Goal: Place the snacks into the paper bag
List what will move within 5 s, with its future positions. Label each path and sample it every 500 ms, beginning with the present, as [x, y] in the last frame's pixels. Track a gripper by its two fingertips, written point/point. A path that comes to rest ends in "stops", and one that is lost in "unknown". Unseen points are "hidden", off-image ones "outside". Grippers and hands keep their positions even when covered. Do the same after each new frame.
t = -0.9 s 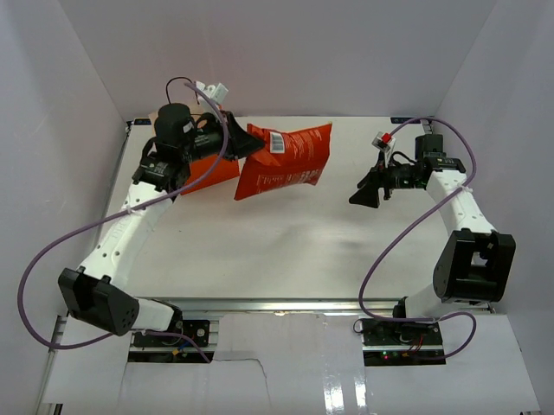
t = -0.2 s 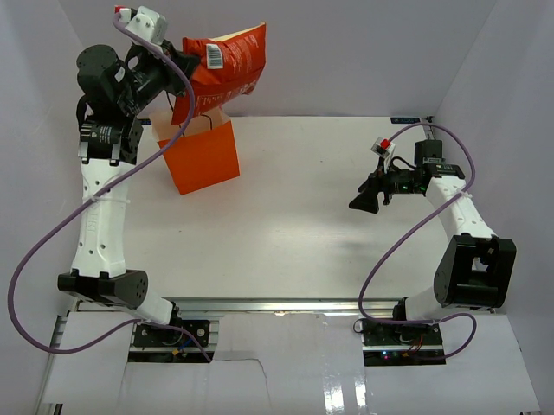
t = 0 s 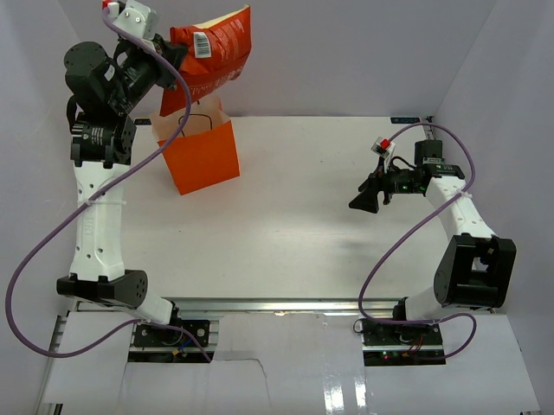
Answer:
red snack bag: [208, 59] [183, 54] [167, 71] [168, 96] [171, 110] [173, 119] [176, 123] [180, 127] [186, 127] [191, 128] [193, 129]
robot's left gripper: [183, 44]/[186, 45] [159, 33]/[162, 34] [140, 54]/[143, 55] [149, 77]/[152, 78] [155, 83]/[158, 84] [159, 93]/[161, 95] [167, 94]/[169, 96] [168, 103]/[170, 105] [164, 89]/[172, 99] [154, 71]/[184, 94] [187, 158]/[213, 165]
robot's right gripper: [349, 204]/[358, 189] [348, 208]/[357, 194] [346, 211]/[355, 199] [345, 214]/[353, 202] [345, 215]/[353, 203] [345, 214]/[353, 202] [344, 216]/[353, 203] [344, 215]/[353, 202] [344, 215]/[353, 202] [345, 215]/[354, 202] [367, 196]/[386, 181]

